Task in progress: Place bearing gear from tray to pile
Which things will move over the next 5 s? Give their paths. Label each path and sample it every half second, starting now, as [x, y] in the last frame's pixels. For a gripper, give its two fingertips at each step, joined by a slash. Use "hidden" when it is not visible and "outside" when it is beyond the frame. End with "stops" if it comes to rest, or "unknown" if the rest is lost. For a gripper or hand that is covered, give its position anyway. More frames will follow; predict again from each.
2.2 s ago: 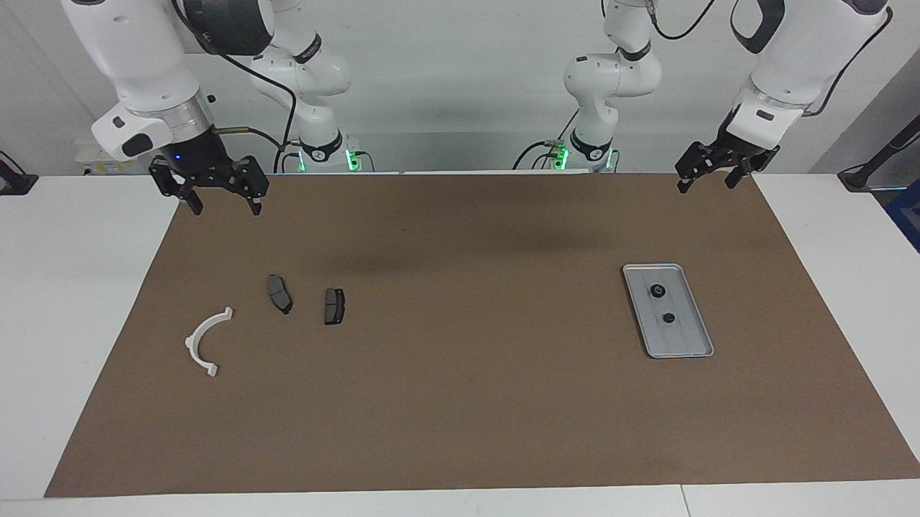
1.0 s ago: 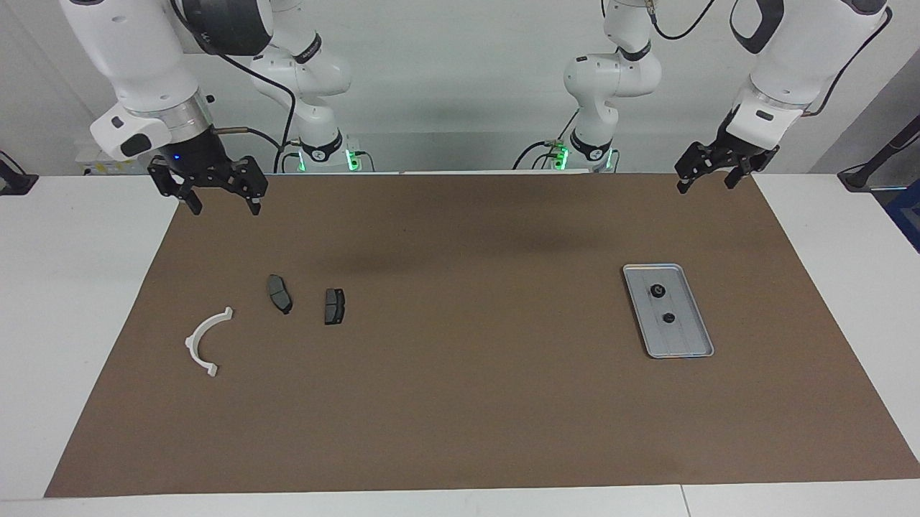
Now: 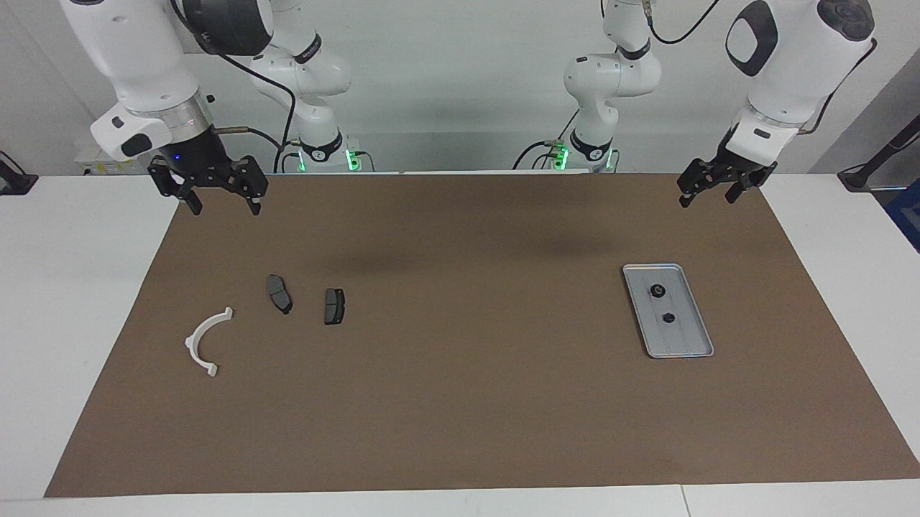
robot's left gripper: [691, 213]/[731, 209] [668, 242]/[706, 239] [660, 259]/[698, 256] [658, 265]/[695, 263] [655, 276]/[692, 274] [651, 286]/[687, 284] [644, 286]/[680, 284] [638, 286]/[674, 284] [639, 289]/[674, 287] [640, 292]/[672, 290] [652, 294]/[667, 293]

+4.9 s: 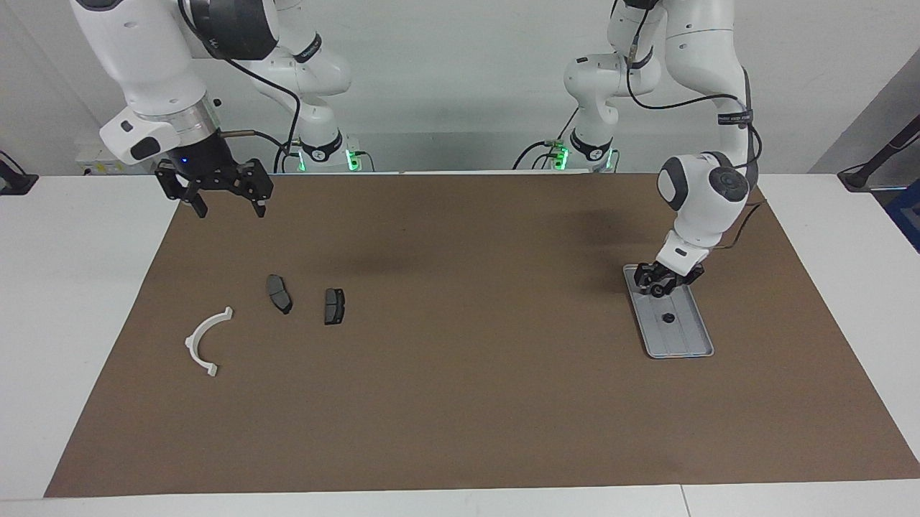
larger black bearing gear: [657, 290] [657, 290] [656, 294] [581, 294] [518, 300] [503, 303] stops
robot's left gripper: [648, 294]/[668, 293] [653, 294]/[666, 293] [649, 297]/[663, 296] [580, 296]/[593, 294] [504, 306]/[518, 303] [497, 307]/[510, 304] [495, 309]/[514, 303] [513, 319]/[546, 309] [594, 338]/[628, 328] [629, 331]/[663, 324] [659, 321]/[691, 318]
robot's right gripper: [205, 213]/[259, 213] [208, 220]/[261, 220] [230, 253]/[281, 252] [248, 275]/[295, 276] [266, 311]/[311, 313] [276, 325]/[319, 328] [288, 328]/[331, 332] [331, 322]/[373, 325] [385, 299]/[426, 302] [414, 275]/[454, 279] [446, 263]/[485, 270]

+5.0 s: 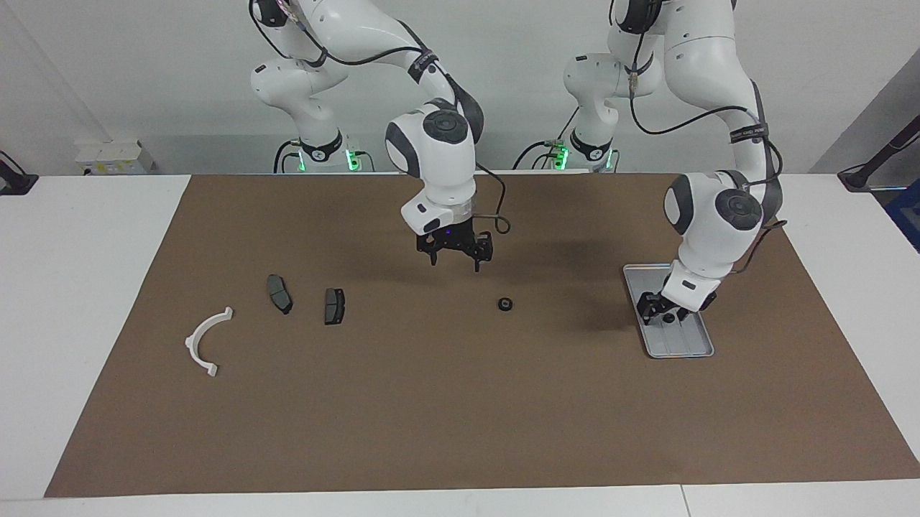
larger black bearing gear: [505, 303] [505, 303] [505, 303] [505, 303] [505, 303] [505, 303] [504, 303] [500, 303] [472, 306] [412, 314] [350, 327]
smaller black bearing gear: [668, 317] [668, 317] [668, 317] [668, 317] [669, 317] [672, 317] [670, 317] [657, 317] [626, 316] [582, 309] [535, 302]
robot's left gripper: [657, 322]/[689, 318] [663, 317]/[694, 315] [655, 316]/[685, 314] [652, 315]/[680, 314] [661, 316]/[670, 316] [666, 315]/[675, 315] [671, 313]/[681, 313] [652, 315]/[661, 314] [634, 317]/[643, 316] [580, 312]/[589, 310] [516, 295]/[524, 293]
robot's right gripper: [443, 263]/[483, 269] [484, 278]/[521, 288] [491, 277]/[527, 287] [479, 291]/[513, 305] [483, 293]/[514, 306] [487, 296]/[516, 309] [494, 302]/[509, 308] [495, 302]/[508, 308] [470, 303]/[484, 309] [393, 307]/[410, 309] [320, 331]/[338, 331]

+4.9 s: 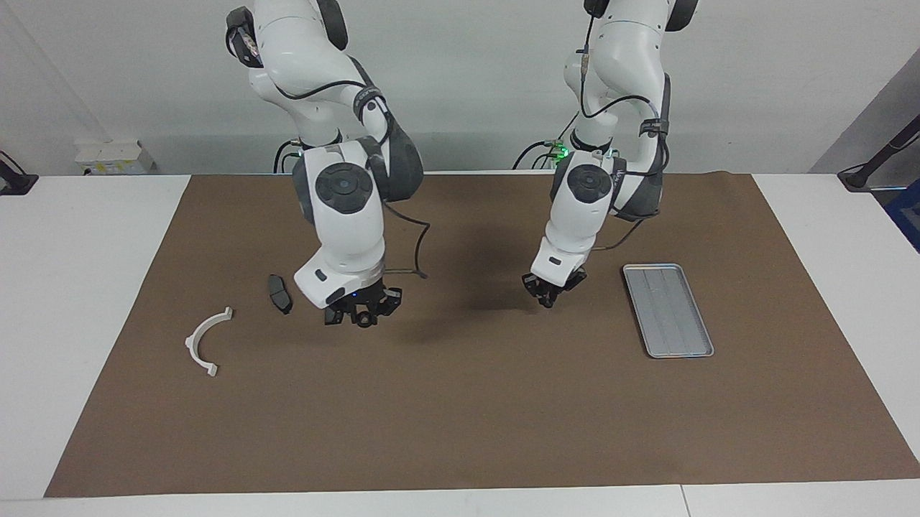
larger black bearing gear: [364, 320] [290, 356] [272, 372] stops
smaller black bearing gear: [546, 303] [485, 296] [480, 307] [477, 322] [474, 326] stops
robot's left gripper: [526, 298]/[535, 296] [477, 296]/[486, 294] [475, 306]/[484, 304] [472, 322]/[481, 319] [470, 328]/[478, 325] [472, 331]/[480, 329] [467, 335]/[499, 327] [557, 339]/[598, 329] [679, 333]/[720, 327] [697, 315]/[738, 312] [698, 309]/[738, 306]
robot's right gripper: [334, 326]/[351, 326] [278, 359]/[296, 357] [265, 373]/[282, 371] [259, 377]/[276, 375] [258, 377]/[278, 375] [251, 376]/[294, 370] [266, 354]/[312, 348] [317, 318]/[362, 321] [401, 286]/[441, 298] [442, 285]/[479, 300] [458, 303]/[493, 319]

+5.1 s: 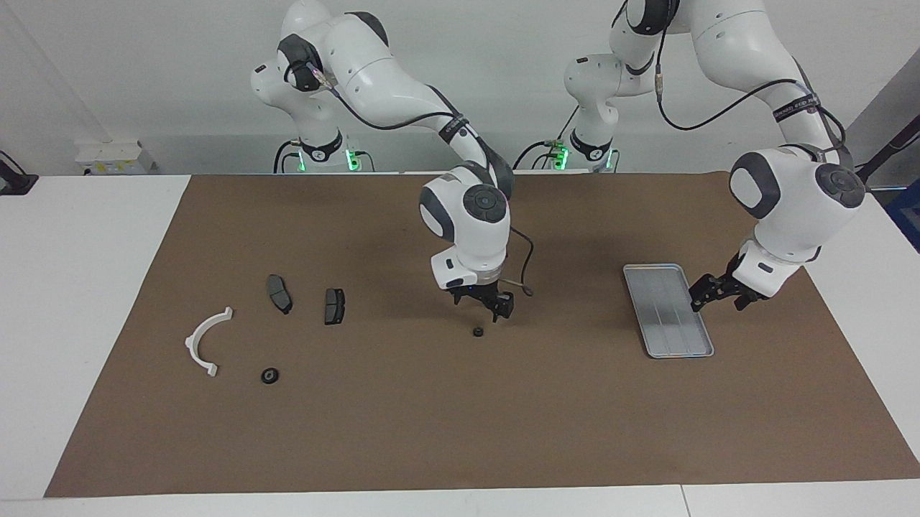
smaller black bearing gear: [477, 332] [477, 332] [476, 332] [471, 332] [468, 332] [455, 333] [432, 334] [347, 340] [312, 359] [307, 364] [306, 366]
robot's left gripper: [697, 309]/[737, 307] [692, 307]/[734, 306] [690, 257]/[731, 257] [704, 209]/[748, 209] [723, 194]/[769, 194] [726, 190]/[774, 190] [722, 193]/[769, 193] [724, 197]/[772, 197] [726, 204]/[776, 203] stops
robot's right gripper: [459, 306]/[494, 322] [458, 315]/[492, 332] [468, 324]/[483, 331] [470, 326]/[477, 330] [468, 328]/[475, 332] [455, 328]/[462, 331] [408, 321]/[417, 324] [341, 332]/[351, 334] [310, 352]/[319, 353] [305, 358]/[313, 359] [304, 361]/[312, 362]

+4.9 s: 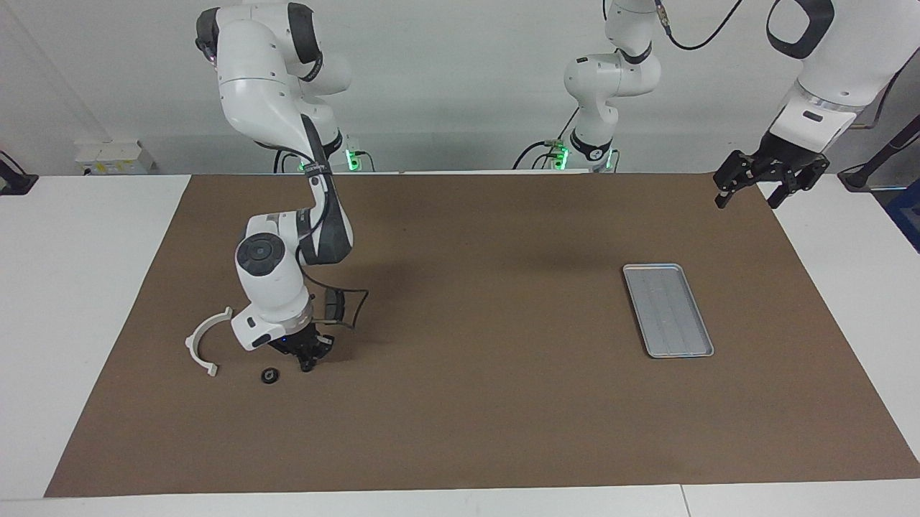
robot's left gripper: [724, 204]/[772, 204] [722, 205]/[770, 204] [723, 205]/[771, 204] [722, 205]/[770, 204] [722, 205]/[770, 205] [722, 205]/[770, 204] [722, 205]/[770, 204] [719, 202]/[767, 202] [702, 196]/[749, 197] [686, 195]/[733, 198] [685, 195]/[732, 198]
robot's right gripper: [304, 361]/[312, 362] [298, 360]/[317, 362] [283, 345]/[325, 350] [281, 340]/[325, 345] [274, 338]/[319, 338] [243, 256]/[293, 256] [227, 186]/[280, 185] stops

